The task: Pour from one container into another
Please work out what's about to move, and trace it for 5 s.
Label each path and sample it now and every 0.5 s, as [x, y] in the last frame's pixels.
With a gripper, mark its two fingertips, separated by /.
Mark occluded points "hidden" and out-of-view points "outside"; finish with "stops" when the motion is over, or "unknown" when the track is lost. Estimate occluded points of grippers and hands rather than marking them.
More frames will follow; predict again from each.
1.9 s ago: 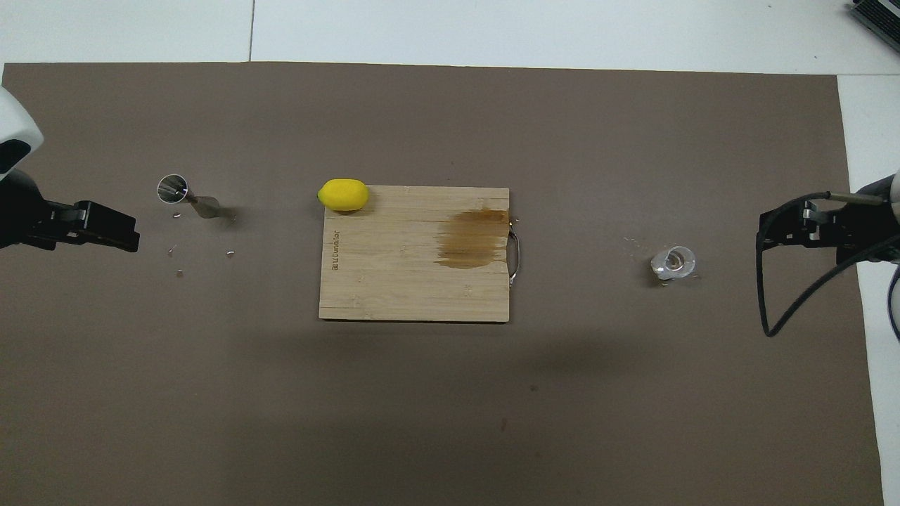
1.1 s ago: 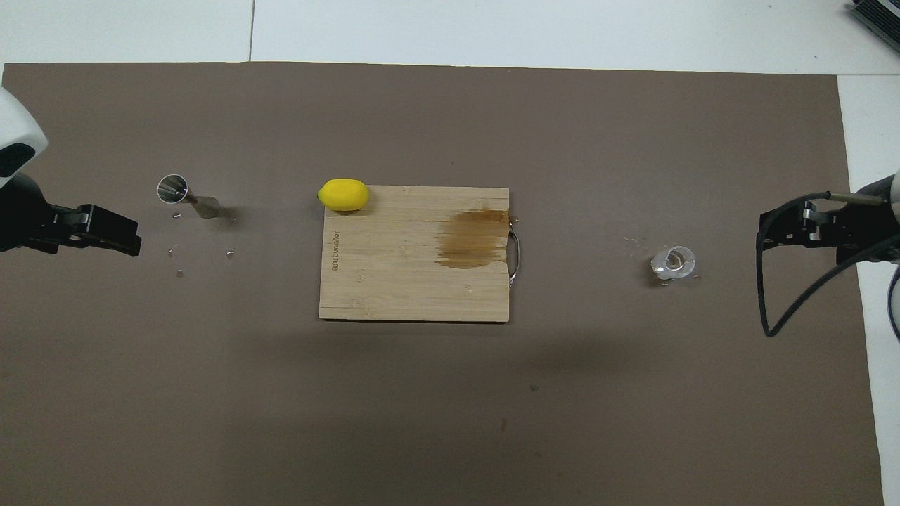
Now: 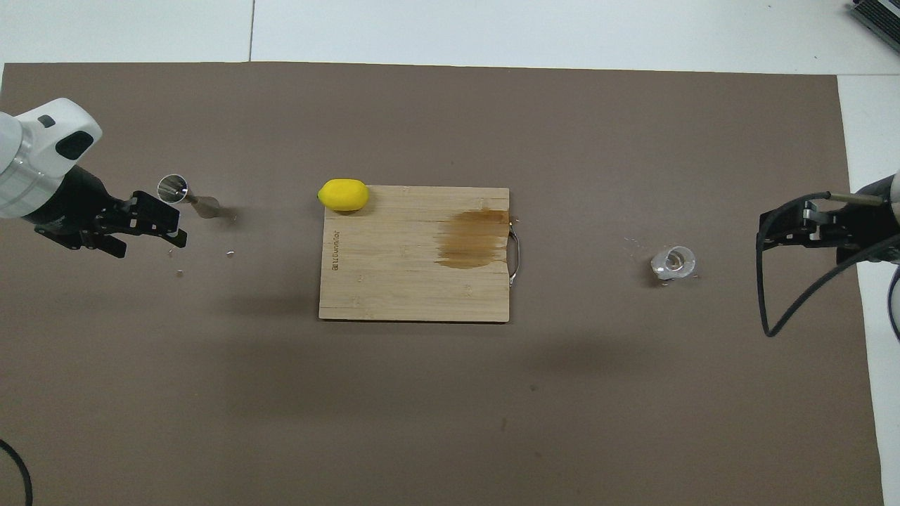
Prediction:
metal jigger: [180, 194] [180, 194] [180, 194] [180, 194] [180, 194] [180, 194] [180, 194] [184, 198] [202, 194] [253, 180] [311, 176]
robot's left gripper: [180, 239]/[123, 249] [165, 206]/[132, 254] [154, 192]/[144, 248] [133, 168]/[145, 218] [161, 176]/[174, 222] [163, 174]/[178, 218] [169, 177]/[181, 214] [175, 183]/[183, 207] [195, 179]/[202, 204] [269, 167]/[273, 195] [295, 147]/[298, 176]

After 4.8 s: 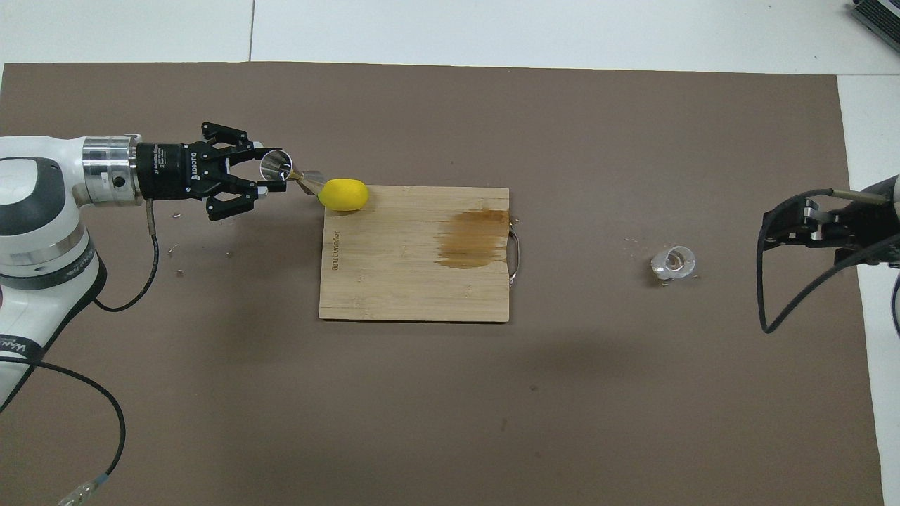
metal jigger: [285, 171] [355, 183] [424, 195] [482, 208] [481, 224] [480, 231] stops
robot's left gripper: [279, 154]/[282, 182] [347, 144]/[352, 173] [439, 158]/[449, 186] [479, 194]/[493, 219] [476, 210]/[489, 234] [476, 214]/[491, 241] [465, 207]/[491, 252] [447, 189]/[469, 238] [383, 183]/[388, 238] [314, 149]/[308, 209] [256, 137]/[229, 191]
robot's right gripper: [838, 258]/[764, 242] [838, 262]/[775, 229] [814, 253]/[775, 200] [784, 251]/[763, 197] [747, 255]/[734, 205] [717, 270]/[707, 223] [705, 284]/[697, 238] [697, 296]/[691, 248] [687, 299]/[684, 251] [679, 291]/[677, 244] [670, 289]/[668, 242]

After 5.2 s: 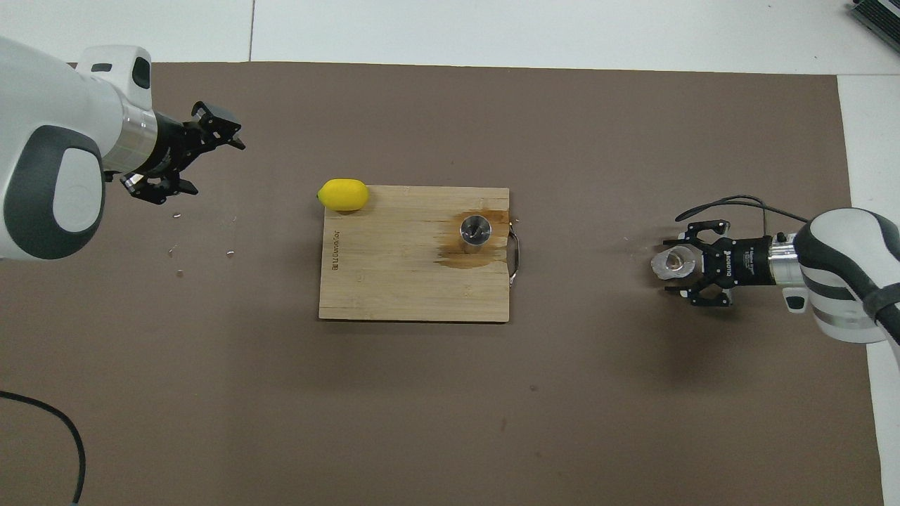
small clear glass: [674, 263] [677, 260] [670, 231] [634, 209] [580, 193] [536, 188] [513, 196] [504, 212] [497, 221] hidden hidden
robot's left gripper: [236, 143]/[194, 185] [187, 181]/[126, 192] [146, 229]/[74, 226] [146, 239]/[73, 235] [125, 242]/[49, 240] [120, 244]/[41, 241] [127, 250]/[50, 248] stops
robot's right gripper: [667, 287]/[664, 244] [666, 272]/[665, 246] [660, 246]/[660, 219] [625, 225]/[625, 197] [578, 212]/[579, 183] [534, 208]/[536, 179] [520, 212]/[519, 182] [513, 225]/[508, 196] [515, 228]/[508, 200] stops

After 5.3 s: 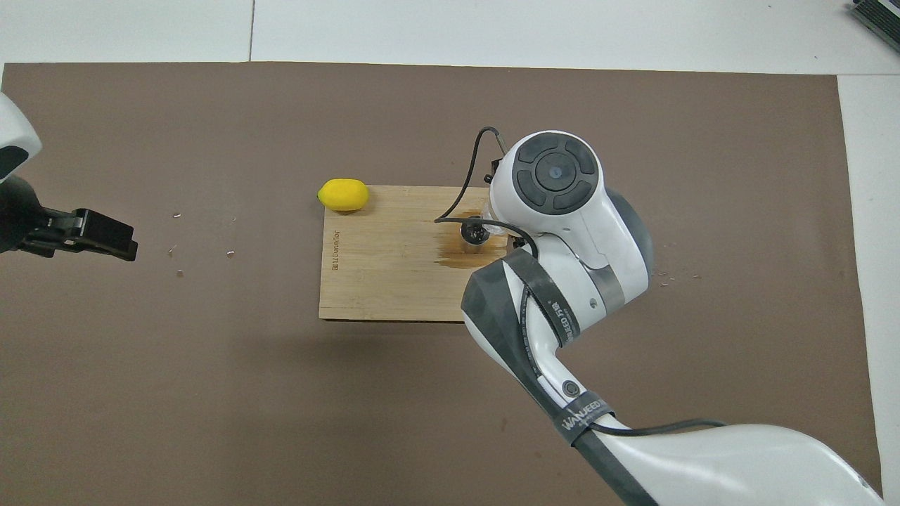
small clear glass: [496, 222] [496, 222] [550, 209] [606, 203] [652, 236] [666, 257] [666, 264] stops
robot's right gripper: [514, 228]/[505, 199] [511, 230]/[505, 201] [532, 223]/[529, 194] [607, 224]/[606, 197] [643, 252]/[641, 226] [657, 271]/[655, 245] [663, 282]/[660, 244] [689, 287]/[683, 240] [736, 291]/[704, 252] [717, 284]/[666, 264] [735, 267]/[674, 253]

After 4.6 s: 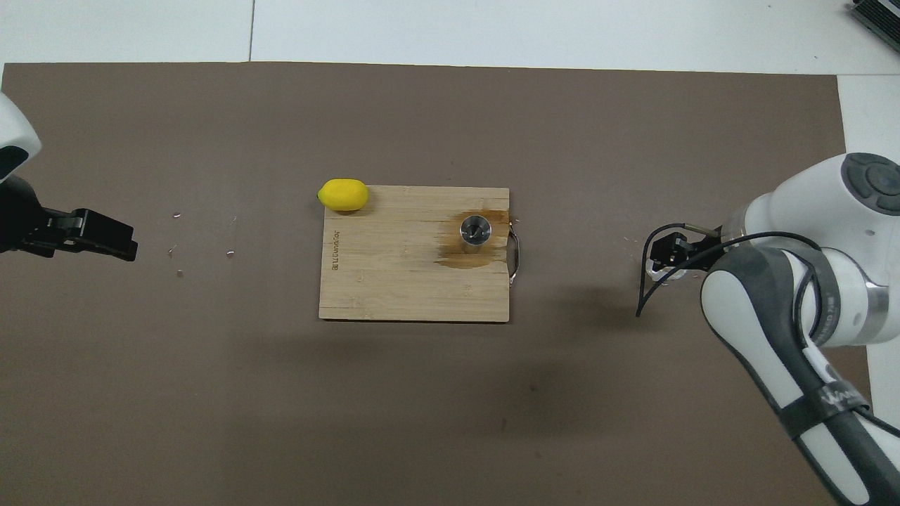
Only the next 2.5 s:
robot's right gripper: [709, 283]/[656, 265] [750, 259]/[686, 245] [816, 240]/[740, 225] [824, 238]/[748, 224] [815, 247]/[740, 234] [811, 249]/[736, 236]

